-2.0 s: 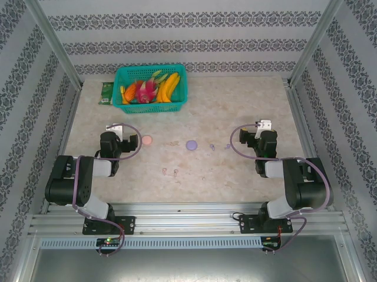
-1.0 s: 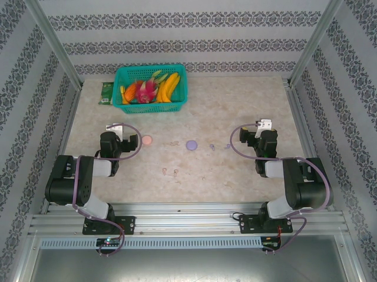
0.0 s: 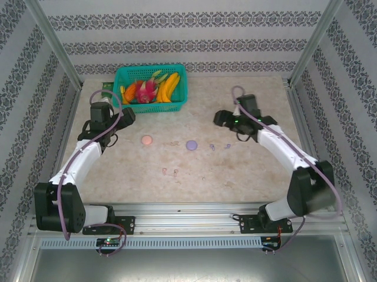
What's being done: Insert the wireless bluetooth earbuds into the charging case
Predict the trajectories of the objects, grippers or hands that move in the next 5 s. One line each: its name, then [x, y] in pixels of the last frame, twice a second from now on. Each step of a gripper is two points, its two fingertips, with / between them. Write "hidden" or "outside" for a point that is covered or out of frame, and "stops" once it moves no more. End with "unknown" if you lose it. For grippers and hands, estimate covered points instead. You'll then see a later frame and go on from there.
purple charging case: [191, 145] [191, 145] [191, 145] [191, 145] [191, 145] [192, 141] [194, 130] [195, 119] [195, 117] stops
robot's left gripper: [111, 121]/[130, 113] [131, 136]/[148, 125] [135, 138]/[151, 127] [136, 139]/[152, 127] [138, 139]/[154, 127] [139, 136]/[155, 124] [144, 137]/[159, 125] [168, 133]/[181, 126] [181, 122]/[190, 118] [186, 118]/[192, 116] [188, 116]/[194, 114]
robot's right gripper: [217, 119]/[232, 124] [187, 140]/[201, 142] [184, 142]/[199, 144] [186, 145]/[200, 147] [187, 146]/[198, 147] [188, 146]/[198, 147] [191, 140]/[200, 143] [192, 115]/[198, 122] [189, 109]/[194, 118] stops

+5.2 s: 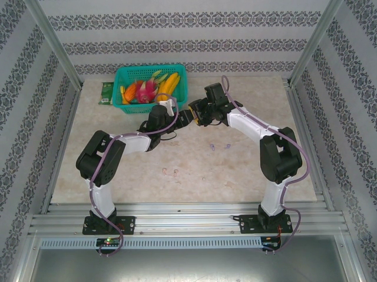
purple charging case: [194, 115] [193, 116] [194, 117] [195, 118] [195, 119] [196, 120] [197, 121] [197, 122] [198, 122] [197, 122] [195, 119]
robot's left gripper: [188, 116]/[194, 114] [188, 117]/[193, 115] [189, 118]/[192, 116] [190, 119]/[194, 117] [190, 120]/[195, 118] [191, 123]/[195, 121] [193, 120]/[197, 119] [194, 120]/[196, 120] [195, 121]/[197, 120] [190, 122]/[192, 121] [192, 118]/[193, 118]
robot's right gripper: [190, 110]/[194, 118] [190, 111]/[193, 120] [190, 112]/[192, 121] [191, 113]/[194, 122] [192, 114]/[194, 123] [194, 116]/[196, 125] [194, 115]/[196, 124] [194, 116]/[197, 125] [197, 112]/[200, 127] [219, 111]/[225, 123] [204, 115]/[213, 121]

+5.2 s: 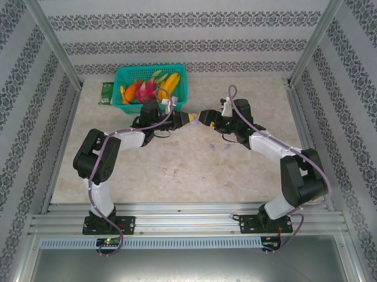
purple charging case: [194, 119] [193, 118] [193, 115] [194, 115] [195, 116] [196, 117] [196, 117] [197, 117] [201, 116] [206, 119] [203, 122]
robot's left gripper: [192, 119]/[193, 118] [192, 118]/[193, 117] [191, 115]/[193, 114] [192, 115]/[193, 115] [193, 116]/[194, 116] [194, 117]/[195, 116] [194, 117]/[195, 116] [192, 118]/[196, 115] [181, 103]/[194, 104] [168, 108]/[184, 115] [183, 121]/[191, 127]
robot's right gripper: [199, 117]/[207, 122] [197, 117]/[205, 121] [201, 124]/[208, 129] [203, 119]/[208, 124] [198, 119]/[203, 123] [198, 120]/[201, 123] [197, 121]/[198, 121] [198, 121]/[198, 121] [204, 120]/[204, 120] [212, 121]/[213, 121] [211, 125]/[211, 125]

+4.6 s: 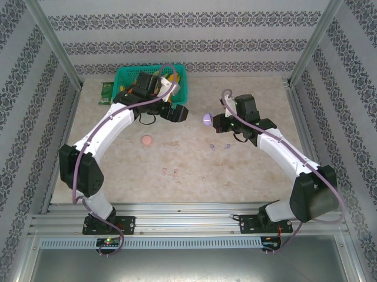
purple charging case: [207, 119] [202, 122] [197, 125] [195, 126] [195, 126] [194, 126] [192, 123] [190, 120] [189, 115] [190, 110] [190, 106]
robot's left gripper: [171, 107]/[187, 115] [184, 124]/[191, 128] [191, 126]/[195, 128] [192, 128]/[194, 129] [193, 129]/[194, 130] [193, 129]/[194, 130] [193, 125]/[195, 125] [189, 120]/[191, 122] [189, 116]/[191, 118] [190, 110]/[192, 112] [190, 109]/[192, 111]
robot's right gripper: [213, 121]/[213, 121] [209, 127]/[209, 127] [200, 126]/[200, 126] [199, 126]/[199, 126] [199, 126]/[199, 126] [199, 126]/[205, 124] [217, 127]/[227, 128] [215, 137]/[225, 141] [210, 135]/[221, 136] [209, 138]/[219, 139] [211, 142]/[220, 142]

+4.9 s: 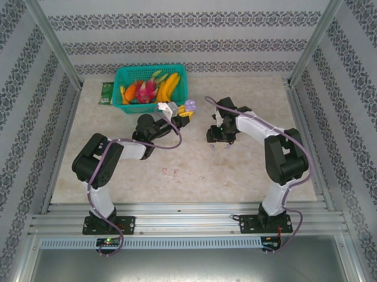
purple charging case: [190, 106] [190, 106] [189, 106] [188, 107] [188, 107] [187, 107] [189, 108] [190, 109] [193, 109] [199, 107] [204, 105]
robot's left gripper: [190, 109]/[192, 112] [189, 109]/[191, 112] [189, 110]/[191, 112] [188, 111]/[190, 113] [188, 111]/[190, 113] [187, 111]/[189, 113] [187, 111]/[189, 113] [187, 111]/[190, 114] [192, 114]/[194, 116] [202, 110]/[203, 114] [205, 108]/[207, 112]
robot's right gripper: [210, 141]/[219, 141] [209, 143]/[217, 143] [209, 146]/[216, 145] [209, 147]/[216, 146] [210, 147]/[216, 146] [210, 147]/[215, 146] [211, 148]/[215, 147] [213, 142]/[217, 142] [215, 119]/[219, 119] [217, 102]/[222, 102] [211, 100]/[215, 100]

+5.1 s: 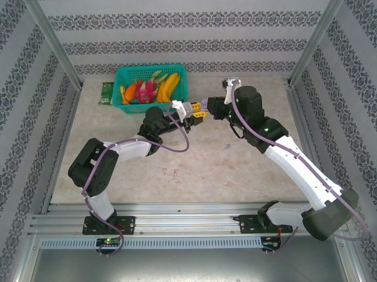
robot's right gripper: [209, 100]/[214, 99] [206, 103]/[211, 102] [206, 102]/[210, 102] [206, 102]/[210, 101] [205, 101]/[209, 101] [204, 102]/[208, 102] [199, 105]/[208, 104] [203, 101]/[217, 101] [236, 105]/[248, 113] [233, 142]/[242, 150] [228, 141]/[236, 147]

